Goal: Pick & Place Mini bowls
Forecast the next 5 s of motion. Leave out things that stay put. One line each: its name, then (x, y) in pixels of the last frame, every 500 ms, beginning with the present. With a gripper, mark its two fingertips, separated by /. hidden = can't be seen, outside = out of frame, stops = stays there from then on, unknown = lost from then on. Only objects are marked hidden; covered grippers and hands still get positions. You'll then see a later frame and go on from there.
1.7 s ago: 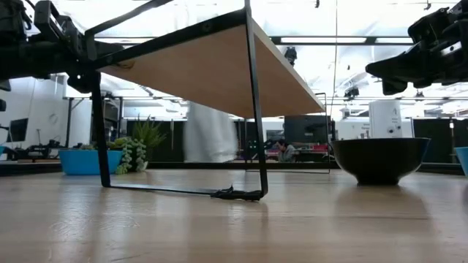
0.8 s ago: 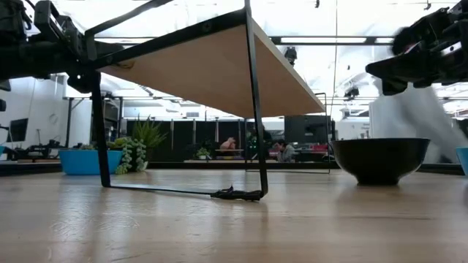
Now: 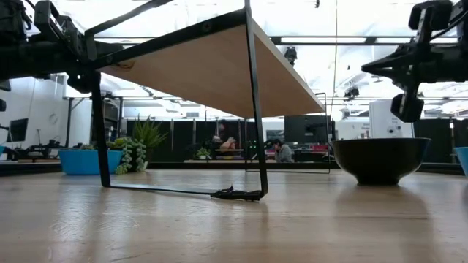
black bowl: (380, 161) (380, 161) (380, 161) (378, 161) (370, 157) (333, 100) (298, 59) (279, 71) hidden hidden hidden
robot's right gripper: (363, 68)/(363, 68) (361, 56)/(362, 60) (371, 119)/(379, 130) (379, 150)/(390, 158) (384, 143)/(385, 144) (382, 69)/(382, 69) (318, 62)/(318, 62) (287, 83)/(287, 83) (286, 83)/(286, 84) (285, 82)/(288, 84) (286, 57)/(294, 66)

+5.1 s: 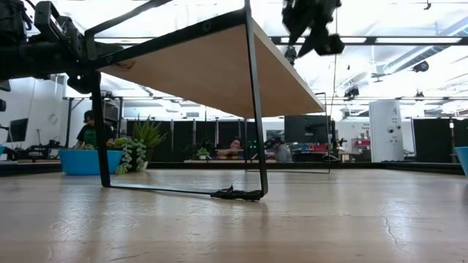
black bowl: hidden hidden hidden hidden hidden hidden hidden hidden hidden (286, 14) (271, 44)
robot's right gripper: (291, 44)/(298, 55) outside/(347, 10) (460, 51)/(434, 64) outside outside outside outside outside outside (303, 22)/(303, 22) (285, 52)/(285, 52)

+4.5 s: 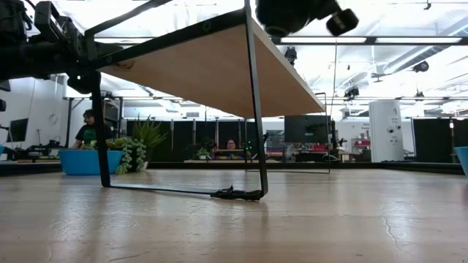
black bowl: (286, 14) (271, 44) (265, 58) hidden hidden (273, 75) stops
robot's right gripper: (303, 22)/(303, 22) (285, 52)/(285, 52) (280, 63)/(280, 63) (285, 73)/(285, 73) (284, 74)/(288, 77) (280, 57)/(287, 65) (292, 22)/(297, 30) (333, 5)/(337, 14) (424, 54)/(424, 59) outside outside

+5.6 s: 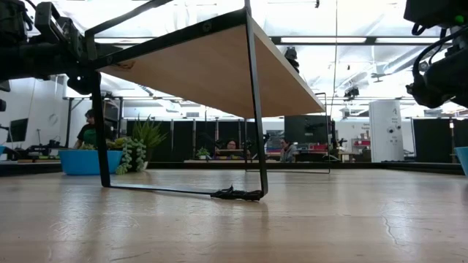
blue plastic bowl: (467, 162) (467, 146) (433, 64) (325, 27) (260, 36) (241, 44) (239, 42) (239, 37) (240, 43) (240, 49) (239, 49)
robot's left gripper: (118, 50)/(118, 50) (119, 50)/(119, 50) (119, 51)/(119, 51) (119, 52)/(119, 52) (119, 53)/(119, 53) (119, 53)/(119, 53) (119, 53)/(119, 53) (119, 53)/(119, 53) (119, 53)/(119, 53) (119, 53)/(119, 53) (113, 28)/(113, 28)
robot's right gripper: outside outside (449, 19)/(449, 19) outside (281, 13)/(281, 13) (268, 41)/(268, 41) (266, 32)/(266, 32) (263, 22)/(263, 22) (268, 16)/(259, 22) outside outside

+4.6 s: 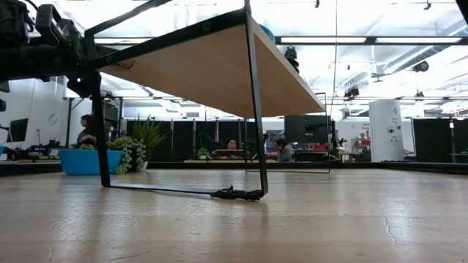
blue plastic bowl: (91, 162) (91, 162) (91, 162) (91, 162) (91, 162) (91, 162) (88, 162) (83, 151) (121, 92) (170, 30) (215, 8)
robot's left gripper: (119, 53)/(119, 53) (115, 31)/(115, 31) (123, 35)/(121, 28) (124, 80)/(129, 69) (124, 102)/(130, 95) (110, 125)/(116, 121) (94, 153)/(99, 152) (102, 144)/(102, 144) (139, 69)/(139, 69) outside outside

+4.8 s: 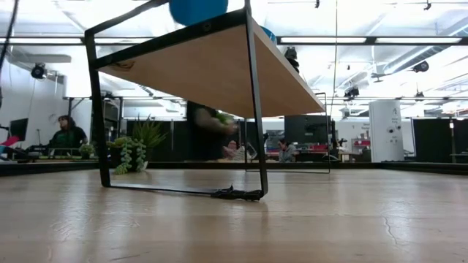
blue plastic bowl: (198, 3) (241, 16) (228, 24) (225, 26) (232, 41) (233, 45) stops
robot's left gripper: outside outside (219, 7)/(219, 7) (216, 5)/(213, 1) outside outside (113, 21)/(111, 11) (54, 71)/(48, 64) (26, 118)/(12, 114) outside (6, 142)/outside

